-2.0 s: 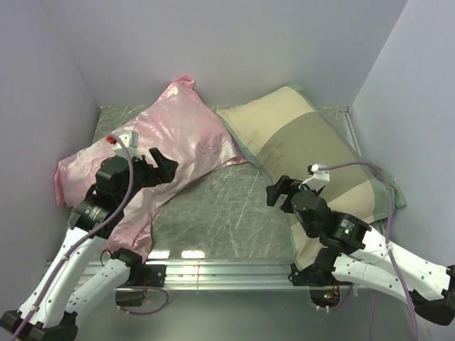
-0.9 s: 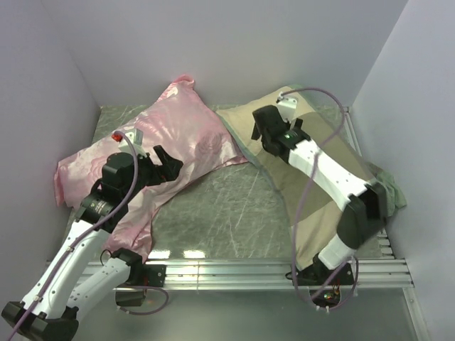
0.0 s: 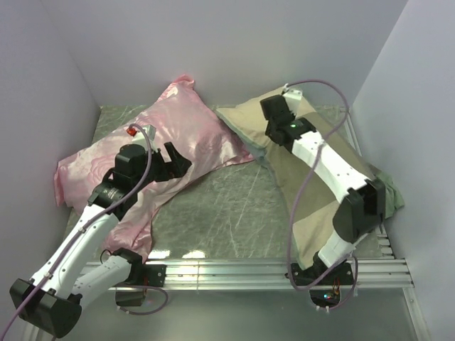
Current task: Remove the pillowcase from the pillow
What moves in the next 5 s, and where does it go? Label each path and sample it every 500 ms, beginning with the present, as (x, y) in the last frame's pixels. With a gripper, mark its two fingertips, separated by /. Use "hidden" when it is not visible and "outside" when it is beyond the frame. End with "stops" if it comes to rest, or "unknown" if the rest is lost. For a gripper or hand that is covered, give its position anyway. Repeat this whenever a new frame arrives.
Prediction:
blue and beige pillowcase: (313, 168) (293, 162) (281, 163) (284, 170) (273, 179) (267, 183) (251, 185) (244, 184) (243, 183) stops
robot's left gripper: (169, 166)/(190, 162) (174, 152)/(195, 150) (176, 133)/(197, 136) (208, 149)/(208, 150) (199, 173)/(199, 173) (211, 162)/(211, 162) (180, 168)/(181, 168) (162, 154)/(185, 147) (192, 197)/(212, 194) (202, 206)/(203, 206) (194, 214)/(194, 214)
robot's right gripper: (278, 130)/(278, 130) (282, 126)/(282, 126) (285, 139)/(285, 139) (291, 142)/(291, 142) (277, 116)/(277, 116) (224, 141)/(224, 141) (230, 121)/(248, 122) (230, 183)/(249, 176) (233, 183)/(240, 180) (247, 169)/(247, 169) (277, 150)/(277, 150)

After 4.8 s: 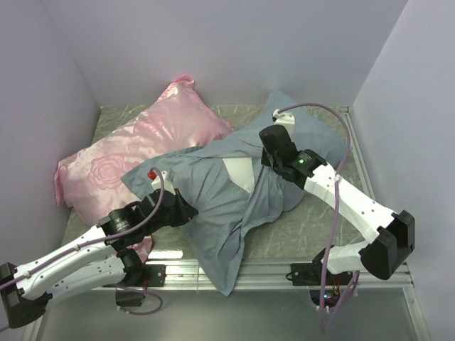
blue and beige pillowcase: (240, 180) (240, 179) (242, 180) (244, 180) (245, 179) (245, 179) (245, 179) (245, 179) (246, 179) (249, 176) (257, 173)
white pillow: (247, 175) (248, 174) (247, 175) (248, 175) (248, 175) (248, 175) (248, 175) (248, 175) (249, 174) (254, 171) (262, 166)
robot's left gripper: (196, 211)/(196, 211) (196, 219)/(196, 219) (200, 221)/(200, 221) (200, 218)/(200, 218) (200, 197)/(215, 195) (209, 194)/(228, 191) (215, 203)/(215, 203) (206, 210)/(206, 210) (200, 211)/(200, 211) (202, 212)/(202, 212) (221, 203)/(221, 203)
robot's right gripper: (269, 153)/(269, 153) (280, 153)/(281, 153) (253, 162)/(262, 162) (226, 187)/(231, 186) (223, 202)/(227, 202) (218, 206)/(221, 206) (214, 208)/(217, 206) (210, 187)/(229, 179) (215, 204)/(235, 191) (216, 193)/(216, 193) (249, 153)/(249, 153)

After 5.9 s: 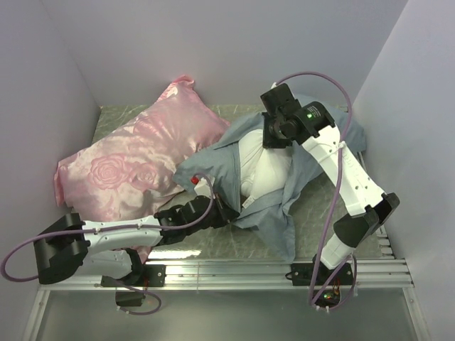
blue and beige pillowcase: (272, 167) (269, 163) (265, 157) (264, 151) (263, 150) (258, 151) (259, 160) (273, 171) (276, 174) (278, 181) (280, 188)
white pillow: (276, 158) (273, 153) (269, 148) (264, 143) (264, 144) (262, 145) (267, 156) (280, 174) (284, 175) (289, 176) (294, 178)
robot's left gripper: (238, 216)/(238, 216) (239, 223)/(255, 227) (242, 217)/(261, 227) (222, 205)/(245, 207) (233, 204)/(246, 205) (224, 228)/(224, 228) (220, 226)/(229, 225) (194, 191)/(212, 184) (187, 175)/(207, 168) (186, 161)/(186, 161) (181, 161)/(181, 161)
robot's right gripper: (269, 145)/(269, 145) (265, 147)/(265, 147) (259, 135)/(259, 135) (256, 133)/(256, 133) (256, 133)/(256, 133) (261, 122)/(261, 122) (274, 146)/(274, 146) (286, 170)/(286, 170) (289, 170)/(289, 170) (295, 169)/(295, 169) (315, 155)/(315, 155)

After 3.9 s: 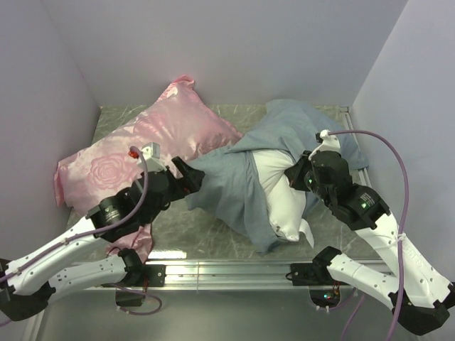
blue and beige pillowcase: (276, 172) (278, 179) (280, 187) (283, 192) (292, 196) (297, 199) (295, 189) (296, 188) (296, 188) (293, 188) (290, 187)
white pillow: (283, 175) (288, 176) (292, 177) (296, 178) (295, 176) (287, 168) (267, 169) (261, 176) (258, 181) (257, 181) (253, 175)
robot's left gripper: (182, 180)/(203, 172) (193, 163)/(193, 163) (178, 162)/(178, 162) (188, 163)/(188, 163) (194, 170)/(194, 170) (190, 184)/(205, 178) (188, 153)/(203, 148) (201, 178)/(217, 169) (207, 188)/(220, 179) (211, 172)/(211, 172) (205, 171)/(205, 171)
robot's right gripper: (288, 170)/(288, 170) (292, 169)/(292, 169) (309, 162)/(309, 162) (325, 143)/(325, 143) (328, 139)/(328, 139) (312, 134)/(312, 134) (268, 144)/(268, 144) (238, 159)/(238, 159) (228, 178)/(228, 178) (224, 174)/(244, 172) (261, 162)/(280, 165)

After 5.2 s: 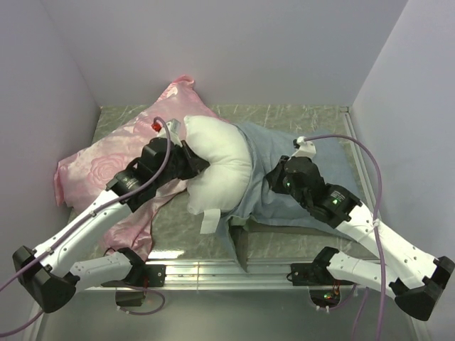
blue and beige pillowcase: (289, 186) (280, 187) (274, 188) (275, 188) (269, 185) (261, 183) (276, 181) (291, 179) (303, 177) (310, 176) (311, 174)
white pillow: (250, 171) (232, 157) (222, 150) (227, 149) (235, 131) (233, 121) (246, 125) (259, 130) (270, 133) (276, 134) (277, 131)
robot's left gripper: (206, 163)/(206, 163) (177, 123)/(177, 123) (181, 127)/(181, 126) (191, 136)/(191, 136) (212, 100)/(212, 99) (212, 84)/(212, 84) (212, 82)/(212, 82) (239, 91)/(239, 91) (243, 115)/(244, 115) (244, 116)/(244, 116) (248, 118)/(249, 118)
robot's right gripper: (268, 176)/(270, 176) (305, 163)/(305, 163) (309, 163)/(309, 163) (283, 156)/(299, 160) (258, 153)/(277, 147) (281, 146)/(304, 150) (275, 167)/(292, 171) (268, 144)/(288, 137) (229, 156)/(256, 141) (224, 168)/(250, 149) (235, 151)/(256, 139)

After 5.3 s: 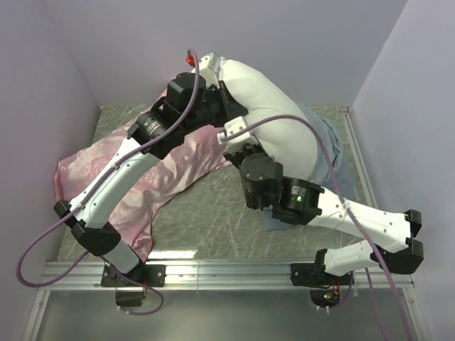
blue and beige pillowcase: (309, 173) (281, 183) (285, 190) (303, 207) (305, 211) (308, 216) (305, 216) (275, 185) (227, 194) (243, 228) (242, 221)
white pillow: (275, 129) (269, 115) (290, 119) (325, 135) (325, 135) (326, 135) (327, 131) (315, 115) (279, 120) (285, 155) (266, 141)
robot's left gripper: (246, 111)/(247, 111) (207, 78)/(226, 75) (200, 117)/(220, 109) (245, 132)/(258, 129) (256, 156)/(266, 154) (263, 172)/(263, 172) (262, 186)/(262, 186) (230, 124)/(230, 124) (247, 109)/(247, 109) (234, 144)/(256, 149) (237, 201)/(260, 213)
robot's right gripper: (250, 135)/(250, 135) (273, 94)/(274, 94) (309, 99)/(310, 99) (357, 108)/(358, 108) (357, 108)/(358, 108) (365, 108)/(366, 109) (380, 102)/(381, 103) (370, 94)/(372, 95) (320, 103)/(322, 104) (321, 118)/(322, 118) (294, 98)/(295, 98)

